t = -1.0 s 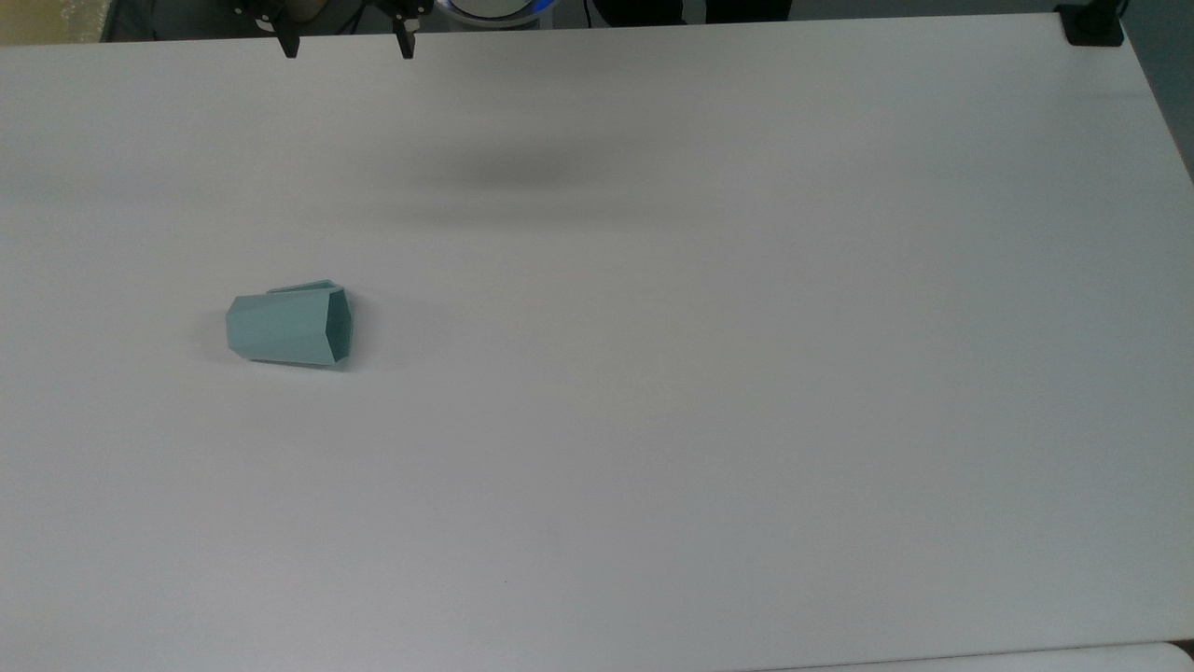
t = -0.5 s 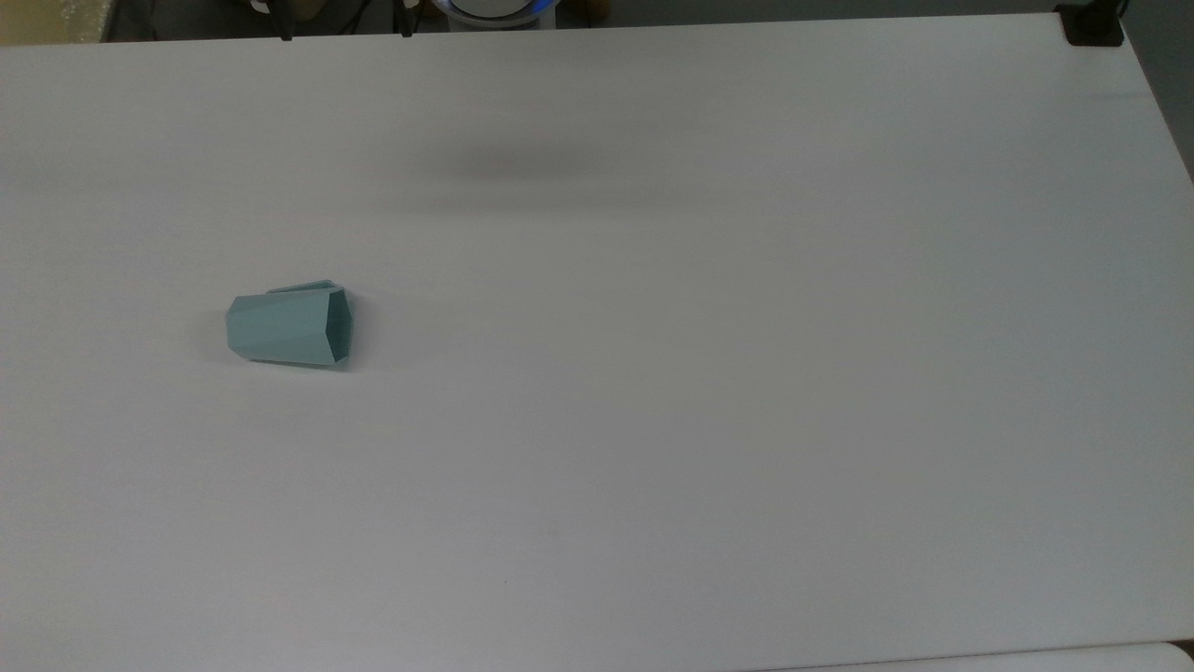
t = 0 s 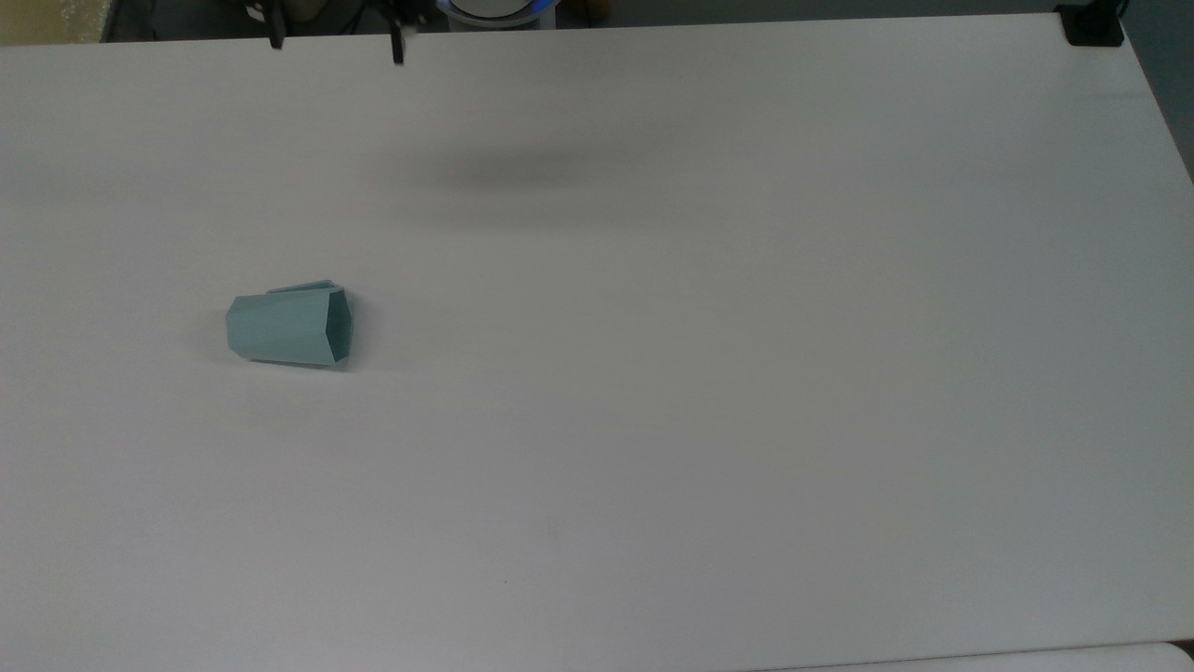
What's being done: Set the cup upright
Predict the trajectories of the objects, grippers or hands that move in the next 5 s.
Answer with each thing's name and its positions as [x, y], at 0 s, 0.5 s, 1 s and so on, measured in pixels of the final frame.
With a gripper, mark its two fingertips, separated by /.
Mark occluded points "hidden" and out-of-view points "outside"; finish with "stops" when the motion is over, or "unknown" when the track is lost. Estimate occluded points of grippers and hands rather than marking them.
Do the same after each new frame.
teal hexagonal cup: [291, 325] [291, 325] [291, 325] [291, 325] [291, 325] [290, 325] [289, 327] [289, 332] [291, 332] [291, 312] [383, 247]
black two-finger gripper: [276, 49]/[397, 63] [331, 139]/[434, 184] [356, 213]/[434, 256] [311, 245]/[382, 288] [279, 266]/[349, 309] [264, 282]/[327, 318] [265, 300]/[308, 325] [263, 314]/[298, 331] [262, 315]/[296, 332] [252, 292]/[295, 314] [334, 232]/[383, 247]

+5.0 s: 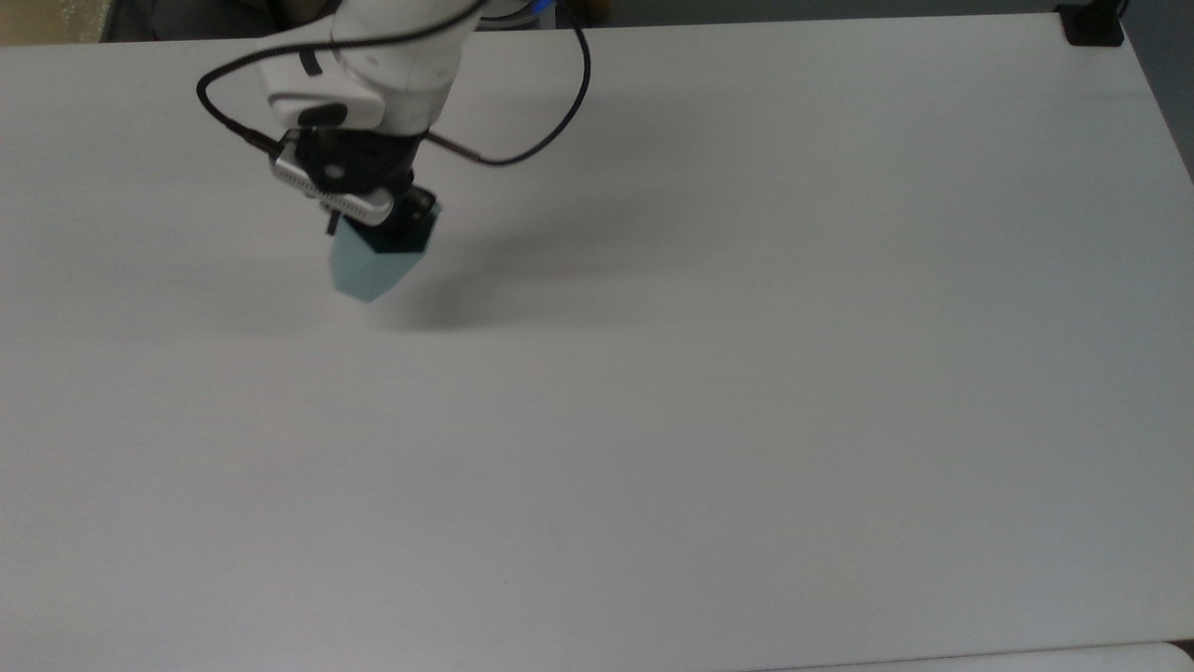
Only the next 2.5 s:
teal hexagonal cup: [379, 248] [465, 215] [502, 239] [508, 256] stops
black two-finger gripper: [330, 233]/[379, 248] [418, 212]/[467, 223] [457, 237]/[500, 248] [465, 253]/[505, 264] [450, 249]/[512, 265] [412, 178]/[502, 198]

